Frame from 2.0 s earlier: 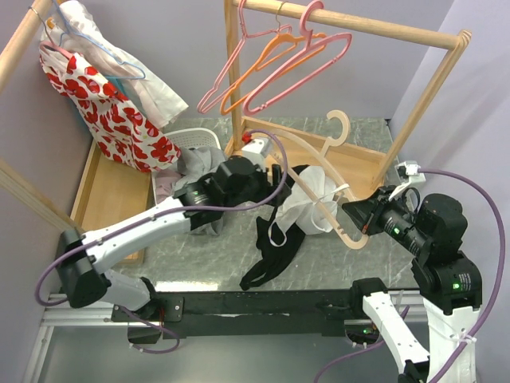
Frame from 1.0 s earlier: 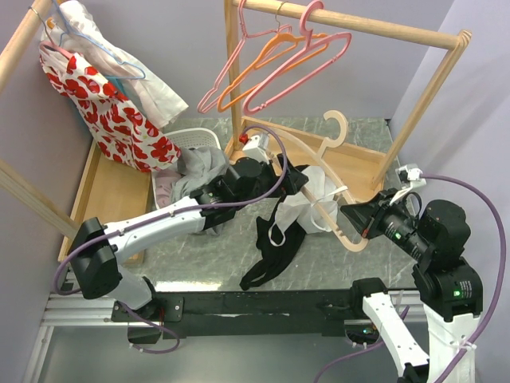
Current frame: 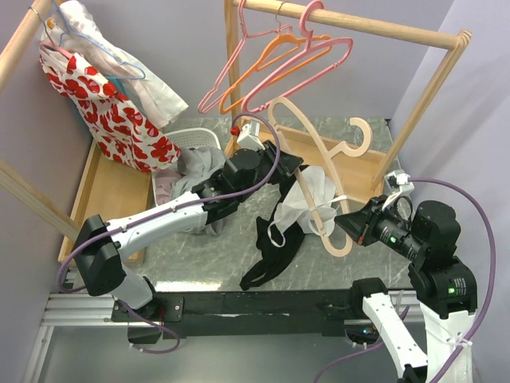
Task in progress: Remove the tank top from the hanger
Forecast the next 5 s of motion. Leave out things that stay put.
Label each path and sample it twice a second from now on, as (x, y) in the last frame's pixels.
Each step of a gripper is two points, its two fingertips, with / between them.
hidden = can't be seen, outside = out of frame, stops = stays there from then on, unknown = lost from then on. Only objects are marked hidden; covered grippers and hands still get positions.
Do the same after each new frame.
beige plastic hanger: (318, 171) (315, 198) (312, 205) (309, 201) (308, 198) (311, 197) (318, 196) (322, 178) (320, 170) (317, 166) (319, 166)
white tank top: (304, 203) (304, 213) (304, 215) (304, 218) (302, 224) stops
robot's left gripper: (298, 162)/(301, 161) (297, 184)/(301, 184) (293, 188)/(297, 188) (288, 181)/(291, 181) (287, 180)/(291, 179) (293, 179)/(297, 179) (301, 178)/(305, 178) (299, 166)/(302, 164) (297, 160)/(300, 159) stops
robot's right gripper: (337, 216)/(337, 215) (338, 211)/(346, 208) (333, 208)/(342, 206) (328, 218)/(336, 217) (322, 213)/(331, 213) (322, 208)/(323, 208) (323, 208)/(333, 206) (329, 209)/(341, 209) (325, 215)/(333, 215) (325, 217)/(328, 217) (326, 218)/(327, 218)

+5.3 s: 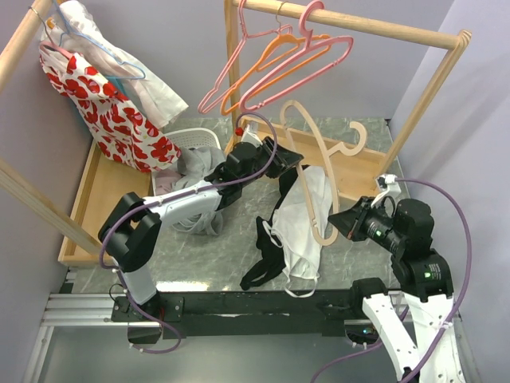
beige plastic hanger: (320, 166) (340, 151) (362, 121) (368, 87) (368, 80) (375, 81) (375, 83) (376, 84) (378, 83) (375, 84) (374, 85)
white tank top: (302, 225) (302, 225) (302, 225) (302, 225) (302, 225) (302, 225) (302, 225) (302, 225) (302, 225) (303, 225) (295, 209)
black garment: (277, 235) (277, 235) (277, 235) (277, 235) (277, 235) (277, 235) (277, 235) (277, 235) (277, 235) (276, 235) (271, 219)
robot's left gripper: (296, 161)/(301, 157) (277, 172)/(293, 167) (273, 168)/(293, 171) (266, 174)/(290, 182) (263, 175)/(288, 183) (264, 176)/(288, 185) (265, 192)/(289, 200) (267, 209)/(289, 217) (282, 216)/(304, 224) (290, 221)/(301, 225) (290, 220)/(290, 220)
robot's right gripper: (330, 216)/(331, 216) (348, 197)/(349, 197) (365, 168)/(366, 168) (368, 131)/(369, 131) (367, 117)/(368, 117) (358, 130)/(375, 134) (363, 135)/(389, 142) (367, 152)/(395, 161) (367, 158)/(396, 167) (364, 159)/(393, 167) (363, 162)/(392, 170)

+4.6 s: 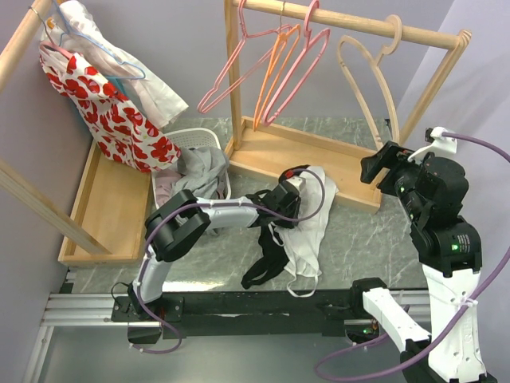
white tank top: (304, 225) (293, 205) (271, 192) (228, 172) (211, 164) (209, 163) (206, 162) (204, 162) (204, 160) (203, 158) (197, 148)
black garment: (276, 235) (269, 215) (251, 204) (219, 198) (211, 192) (210, 190) (209, 187) (208, 185) (209, 182) (210, 177) (205, 170)
robot's left gripper: (292, 223)/(296, 224) (290, 213)/(290, 213) (269, 172)/(269, 172) (207, 149)/(207, 149) (172, 148)/(172, 148) (170, 157)/(171, 157) (173, 170)/(173, 170) (161, 162)/(185, 153) (183, 179)/(206, 176) (197, 179)/(198, 179) (175, 179)/(199, 171)
robot's right gripper: (364, 159)/(393, 167) (363, 165)/(391, 173) (362, 167)/(390, 174) (357, 168)/(384, 175) (352, 168)/(378, 174) (348, 166)/(374, 173) (347, 167)/(372, 174) (344, 167)/(369, 174) (342, 169)/(367, 175) (342, 169)/(367, 176) (344, 175)/(369, 182)

